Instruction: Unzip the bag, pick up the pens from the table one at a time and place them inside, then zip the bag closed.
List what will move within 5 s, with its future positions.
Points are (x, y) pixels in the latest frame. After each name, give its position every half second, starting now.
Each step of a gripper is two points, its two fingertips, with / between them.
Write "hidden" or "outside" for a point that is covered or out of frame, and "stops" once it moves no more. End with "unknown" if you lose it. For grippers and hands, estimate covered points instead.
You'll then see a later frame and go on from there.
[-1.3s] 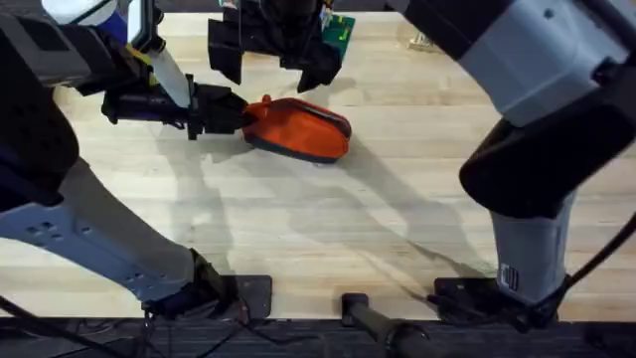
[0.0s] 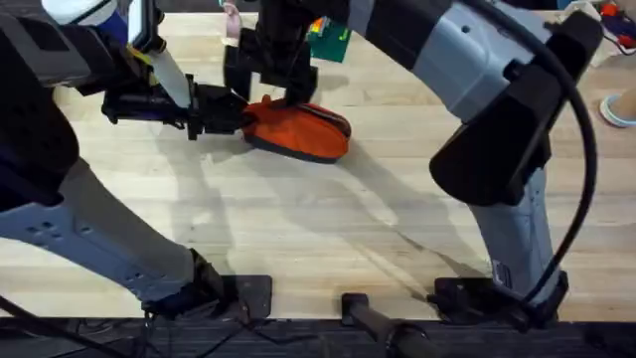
orange zipper pouch: (297, 130) (297, 130) (297, 131) (298, 128) (300, 119) (302, 117) (302, 117) (296, 116) stops
robot's left gripper: (255, 114)/(255, 114) (255, 114)/(255, 114) (255, 114)/(255, 114) (255, 113)/(255, 113) (257, 109)/(257, 109) (259, 106)/(259, 107) (259, 107)/(259, 107) (259, 108)/(259, 108) (251, 109)/(251, 109) (253, 109)/(253, 109) (252, 89)/(261, 121)
robot's right gripper: (252, 96)/(283, 103) (268, 105)/(268, 105) (300, 112)/(300, 112) (339, 109)/(339, 109) (357, 93)/(358, 93) (368, 89)/(368, 89) (371, 123)/(371, 123) (364, 126)/(365, 126) (344, 95)/(389, 94) (332, 93)/(379, 70) (341, 81)/(388, 47)

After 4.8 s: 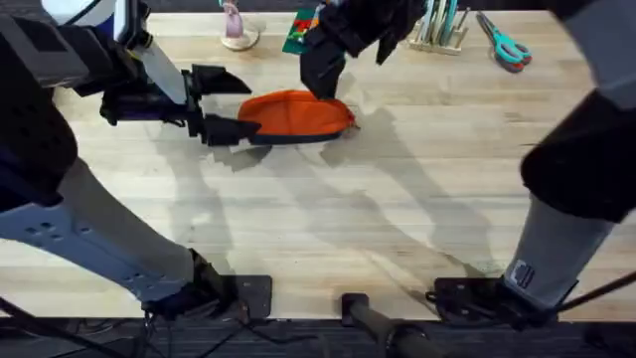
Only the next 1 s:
robot's left gripper: (251, 92)/(259, 120) (253, 92)/(261, 123) (224, 56)/(245, 100)
robot's right gripper: (332, 92)/(377, 60) (347, 74)/(397, 40) (411, 44)/(474, 4)

